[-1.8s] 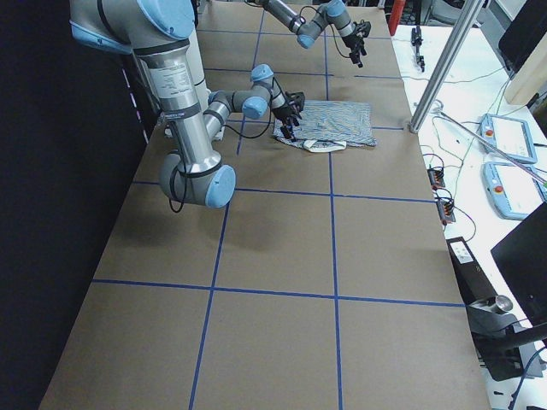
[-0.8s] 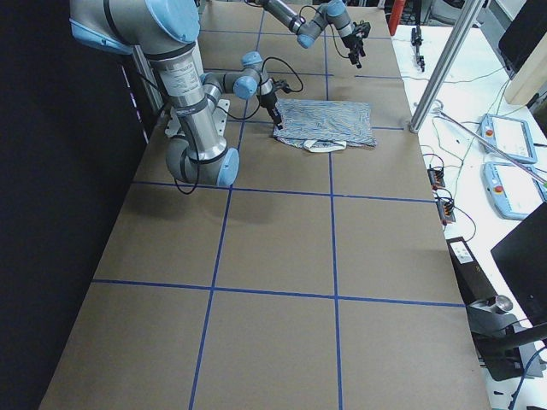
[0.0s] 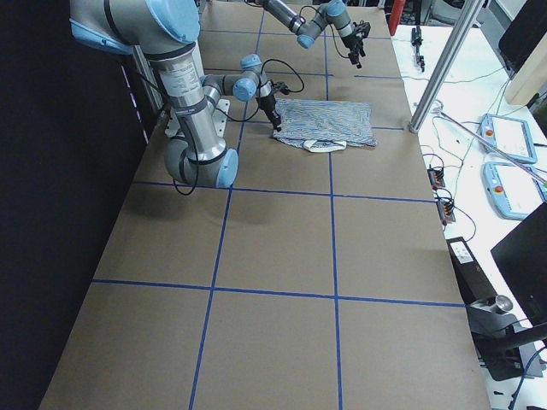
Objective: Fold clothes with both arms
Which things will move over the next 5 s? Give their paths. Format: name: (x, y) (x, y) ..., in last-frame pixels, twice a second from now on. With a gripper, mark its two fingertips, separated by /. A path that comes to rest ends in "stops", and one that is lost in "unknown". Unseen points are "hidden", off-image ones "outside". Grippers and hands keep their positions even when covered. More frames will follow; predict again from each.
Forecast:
robot's left gripper: (363, 59)/(359, 70) (363, 59)/(359, 70) (363, 59)/(359, 70) (363, 59)/(359, 70) (362, 60)/(358, 71) (361, 62)/(357, 72) (357, 64)/(354, 74) (322, 76)/(321, 80) (290, 92)/(293, 95) (280, 101)/(283, 104) (277, 103)/(279, 106)
robot's right gripper: (277, 130)/(280, 132) (276, 130)/(278, 132) (275, 131)/(277, 133) (279, 133)/(280, 133) (279, 141)/(280, 141) (269, 144)/(270, 146) (270, 126)/(274, 138) (272, 121)/(271, 139) (286, 124)/(280, 141) stops

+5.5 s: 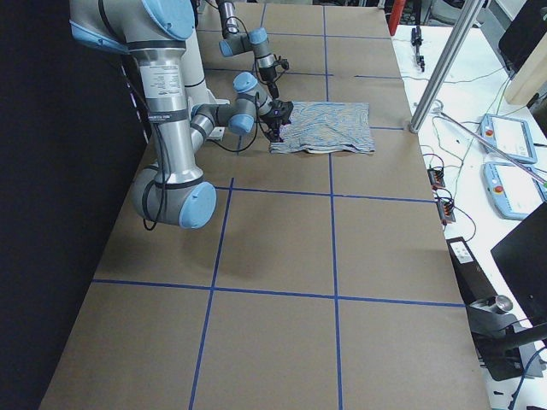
striped shirt: (322, 128) (322, 128) (322, 128) (322, 128) (322, 128) (322, 128) (322, 128) (322, 127) (321, 126) (314, 126) (307, 125)
robot's left gripper: (276, 104)/(277, 107) (276, 105)/(276, 105) (276, 105)/(276, 105) (276, 104)/(276, 105) (276, 104)/(276, 104) (276, 104)/(276, 105) (276, 104)/(276, 105) (276, 104)/(276, 105) (274, 99)/(274, 99) (263, 74)/(263, 74) (272, 76)/(272, 76)
robot's right gripper: (289, 125)/(282, 142) (290, 126)/(282, 142) (293, 126)/(285, 138) (289, 131)/(281, 141) (289, 136)/(281, 145) (286, 137)/(278, 145) (283, 138)/(278, 145) (281, 141)/(280, 141) (281, 134)/(280, 134) (267, 109)/(267, 110) (275, 113)/(275, 114)

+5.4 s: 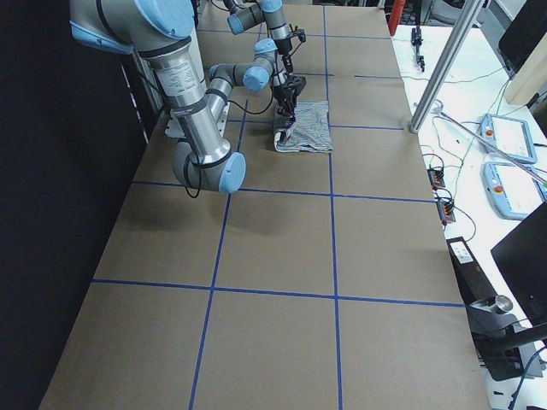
striped shirt: (302, 125) (304, 125) (306, 126) (307, 126) (307, 126) (307, 126) (307, 126) (312, 128) (320, 130) stops
robot's left gripper: (290, 81)/(291, 81) (308, 88)/(308, 88) (311, 95)/(312, 95) (313, 95)/(313, 98) (322, 78)/(319, 87) (323, 77)/(320, 85) (323, 76)/(320, 85) (322, 76)/(320, 85) (321, 77)/(319, 85) (321, 85)/(320, 94) (325, 97)/(325, 107)
robot's right gripper: (293, 120)/(293, 121) (310, 127)/(309, 128) (317, 133)/(317, 133) (319, 129)/(317, 134) (315, 117)/(312, 129) (302, 120)/(302, 132) (306, 126)/(307, 137) (328, 135)/(328, 144) (350, 138)/(351, 148) (357, 127)/(358, 139) (356, 124)/(357, 137)

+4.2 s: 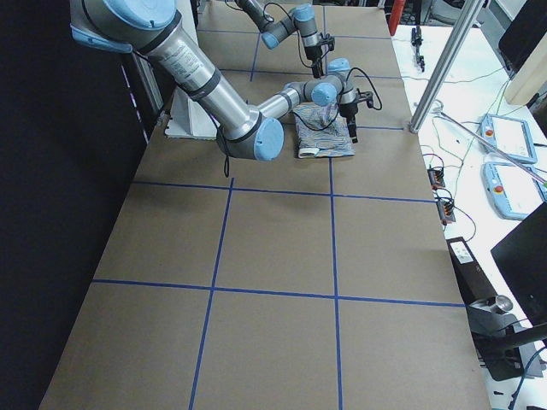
robot's left gripper: (321, 79)/(319, 87) (324, 93)/(324, 102) (326, 100)/(326, 110) (337, 100)/(338, 111) (356, 78)/(354, 89) (355, 64)/(351, 74) stops
robot's right gripper: (354, 132)/(355, 143) (357, 124)/(358, 136) (355, 126)/(356, 138) (353, 127)/(355, 140) (346, 121)/(346, 133) (339, 128)/(338, 136) (342, 133)/(341, 139) (344, 134)/(343, 141) (343, 137)/(343, 140) (344, 139)/(344, 140) (348, 140)/(348, 140)

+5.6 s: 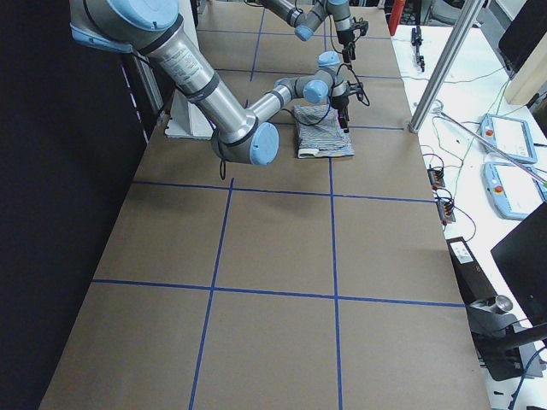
robot's left gripper: (352, 62)/(349, 71) (350, 37)/(345, 47) outside/(344, 9) outside outside outside stops
robot's right gripper: (347, 122)/(347, 133) (342, 119)/(345, 134) (336, 169)/(346, 189) (305, 227)/(312, 251) (288, 244)/(290, 272) (267, 265)/(269, 295) stops

